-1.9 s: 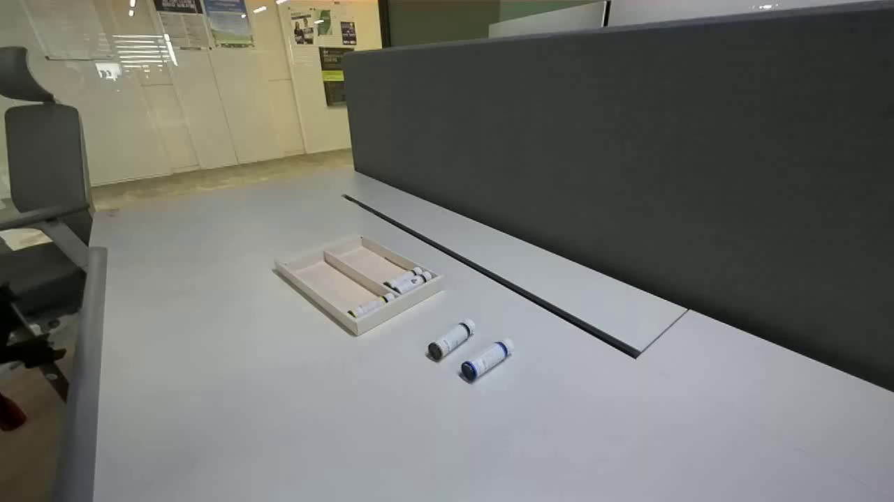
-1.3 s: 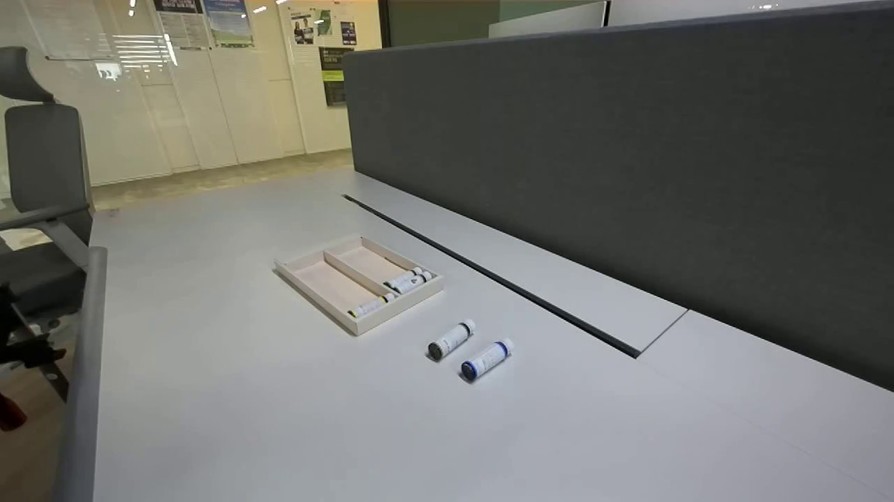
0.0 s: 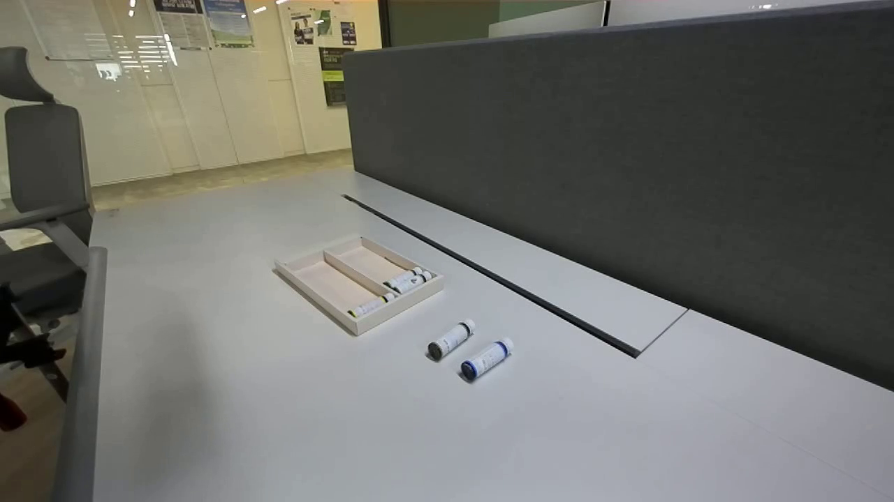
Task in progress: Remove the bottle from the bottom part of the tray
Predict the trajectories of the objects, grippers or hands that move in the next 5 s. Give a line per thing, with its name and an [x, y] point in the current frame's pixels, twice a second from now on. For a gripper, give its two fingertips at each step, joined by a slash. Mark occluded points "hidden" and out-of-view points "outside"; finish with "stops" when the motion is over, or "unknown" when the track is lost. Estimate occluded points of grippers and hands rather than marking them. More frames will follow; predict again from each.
gripper: outside outside outside [353, 173]/[316, 155] [337, 251]/[301, 233] [352, 290]/[314, 274] [361, 300]/[323, 285] [365, 310]/[330, 293] [365, 311]/[332, 293] [364, 312]/[331, 294] [354, 321]/[328, 306]

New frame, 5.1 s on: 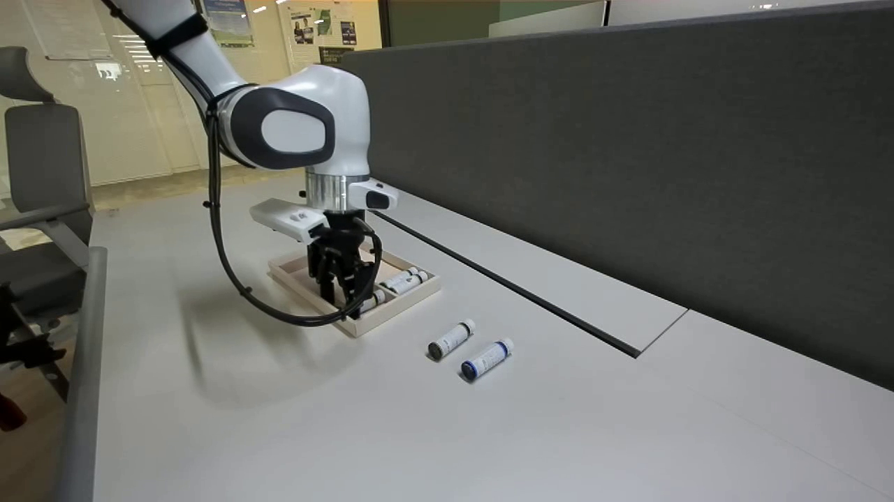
white bottle with olive-green base: [365, 304] [361, 283] [381, 257] [432, 271] [489, 316] [504, 328] [513, 348] [521, 375] [526, 392] stops
gripper: [353, 320]/[329, 306] [357, 300]/[348, 295] [381, 247]/[370, 242] [434, 289]/[419, 280] [504, 337]/[485, 326] [514, 340]/[495, 328] [523, 353]/[504, 342] [532, 387]/[513, 377] [534, 402]/[515, 391] [539, 409]/[519, 397] [575, 390]/[519, 360]

